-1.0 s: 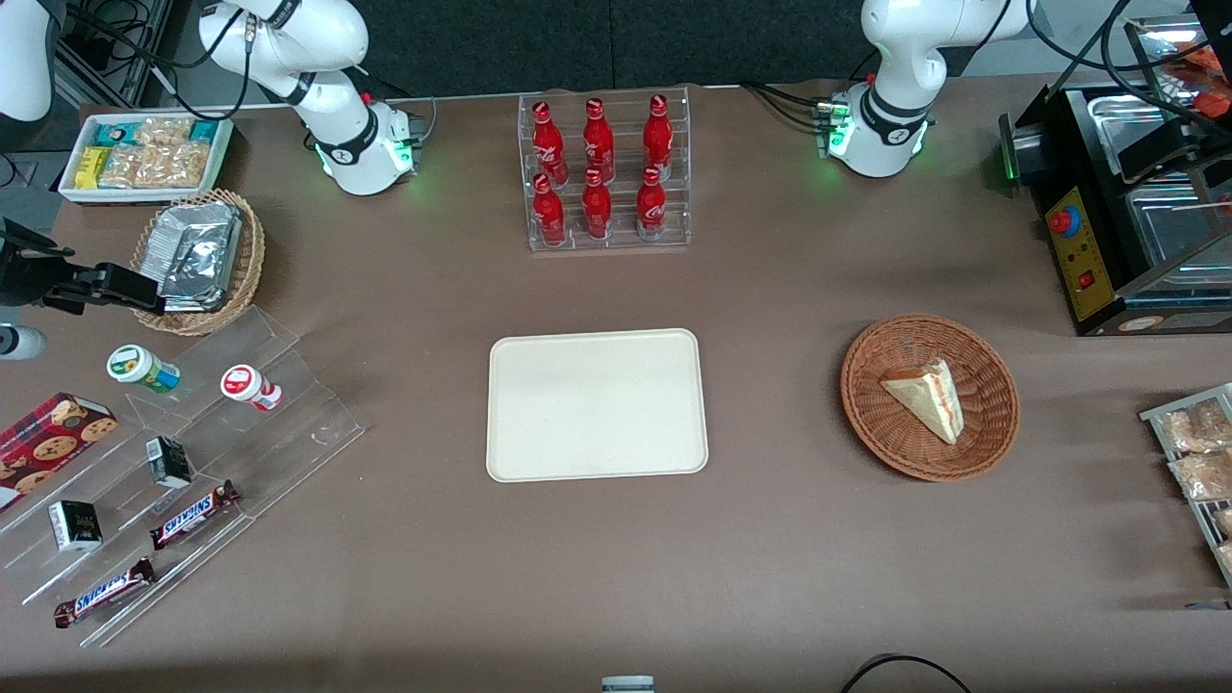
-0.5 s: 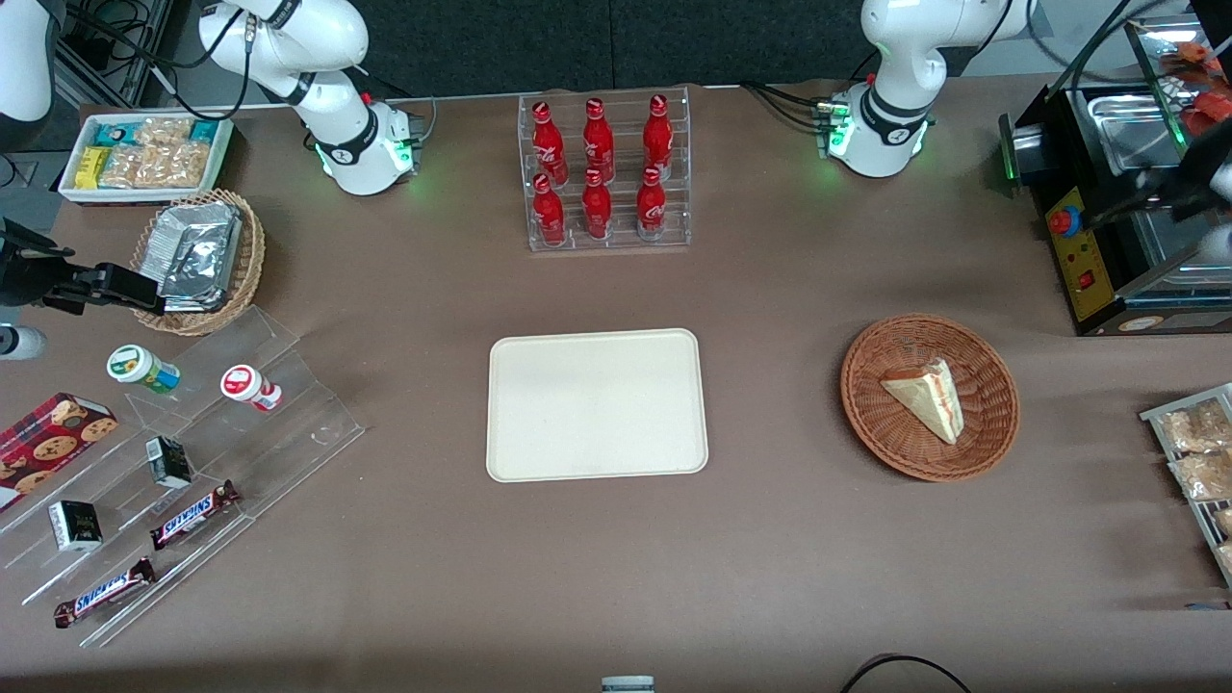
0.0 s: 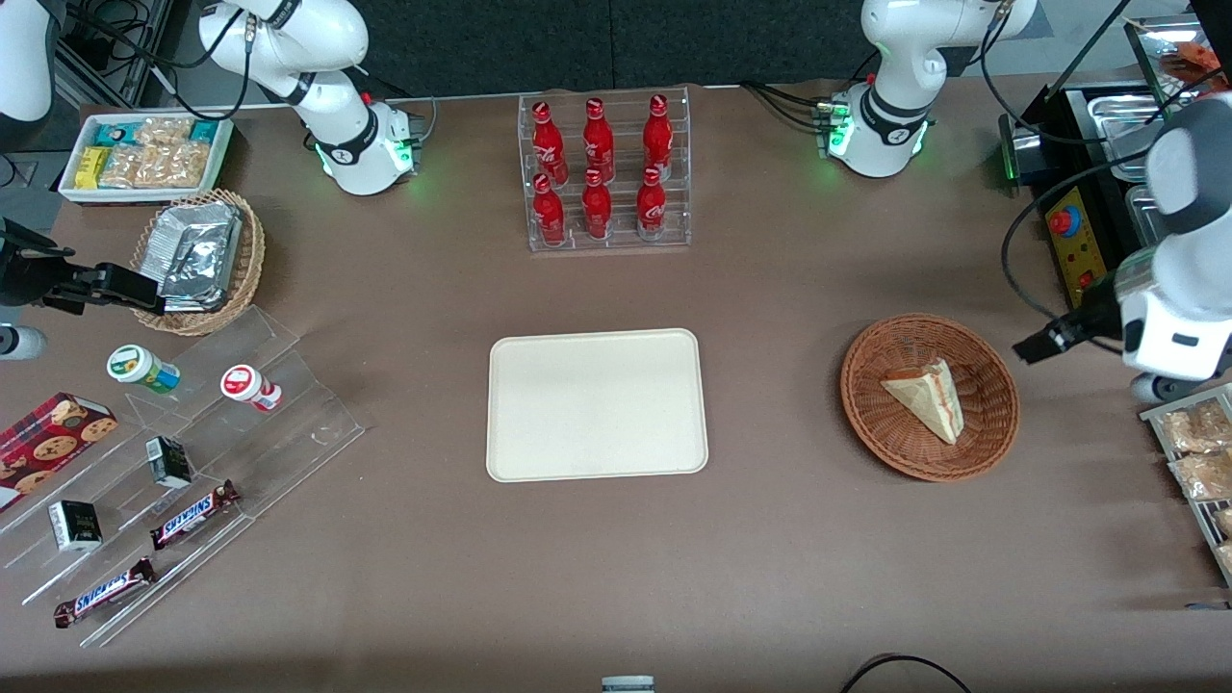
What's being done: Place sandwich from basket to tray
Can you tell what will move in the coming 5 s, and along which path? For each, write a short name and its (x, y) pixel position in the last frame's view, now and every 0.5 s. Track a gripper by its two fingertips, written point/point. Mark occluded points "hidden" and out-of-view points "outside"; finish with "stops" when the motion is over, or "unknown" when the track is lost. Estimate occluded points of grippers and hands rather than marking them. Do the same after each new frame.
triangular sandwich: (928, 398) (928, 398) (928, 398) (928, 398) (928, 398) (924, 387) (817, 377) (678, 377) (635, 393) stops
right gripper: (1026, 362)/(1016, 346) (979, 400)/(968, 384) (954, 405)/(943, 390) (930, 410)/(918, 394) (930, 407)/(918, 391) (925, 389)/(915, 372) (805, 377)/(804, 356) (664, 388)/(693, 383) (622, 397)/(653, 393) (648, 385)/(679, 380) (673, 373)/(704, 367)

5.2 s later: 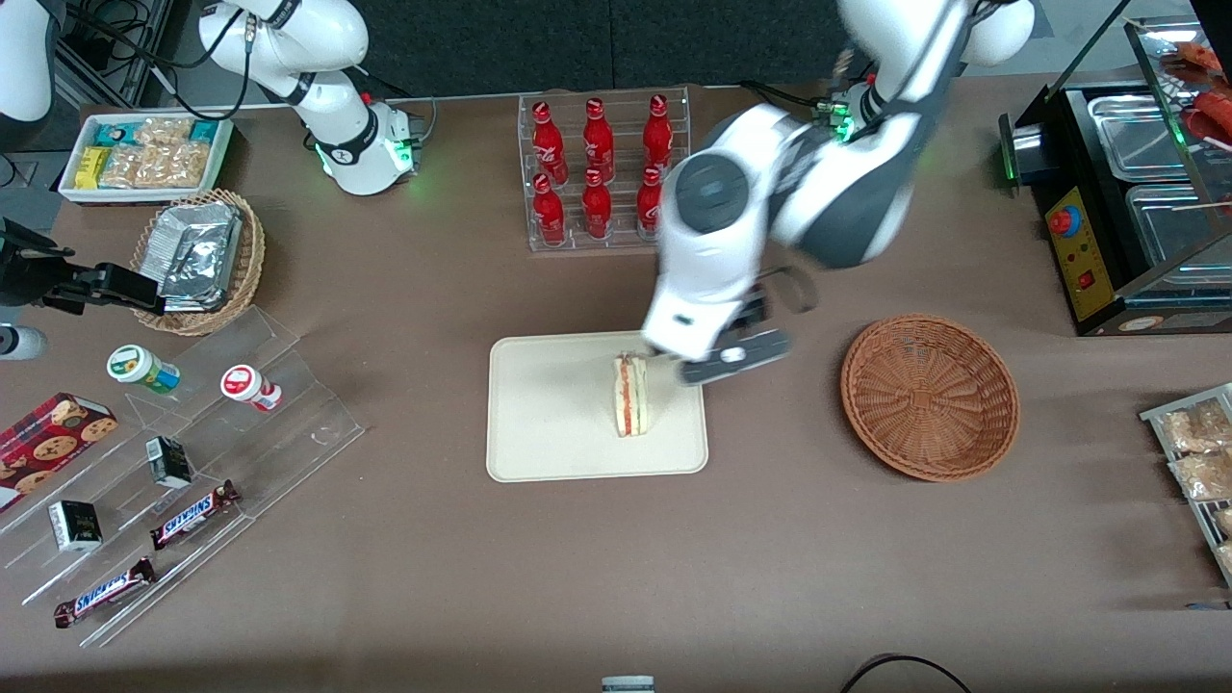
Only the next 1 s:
right gripper: (683, 368)/(714, 362) (856, 295)/(845, 279) (1029, 214)/(1019, 198)

